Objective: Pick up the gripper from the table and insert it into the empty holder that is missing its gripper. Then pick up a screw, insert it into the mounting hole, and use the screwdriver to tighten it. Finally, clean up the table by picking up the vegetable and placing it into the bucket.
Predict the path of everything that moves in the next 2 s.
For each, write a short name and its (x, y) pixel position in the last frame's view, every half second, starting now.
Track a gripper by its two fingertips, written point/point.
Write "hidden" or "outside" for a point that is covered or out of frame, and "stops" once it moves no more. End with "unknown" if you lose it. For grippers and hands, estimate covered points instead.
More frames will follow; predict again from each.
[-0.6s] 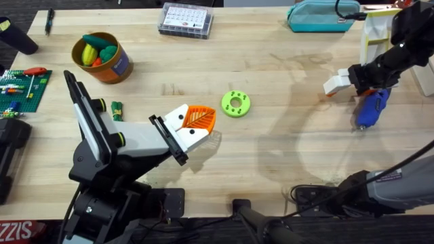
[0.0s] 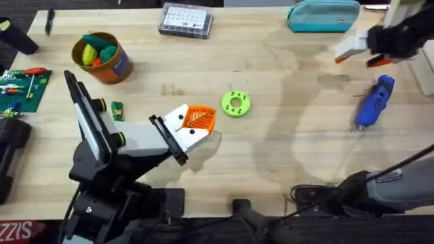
right gripper: (336, 62)/(369, 66) (381, 70)/(423, 85) (371, 82)/(404, 99) (368, 89)/(393, 106) (369, 93)/(388, 106)

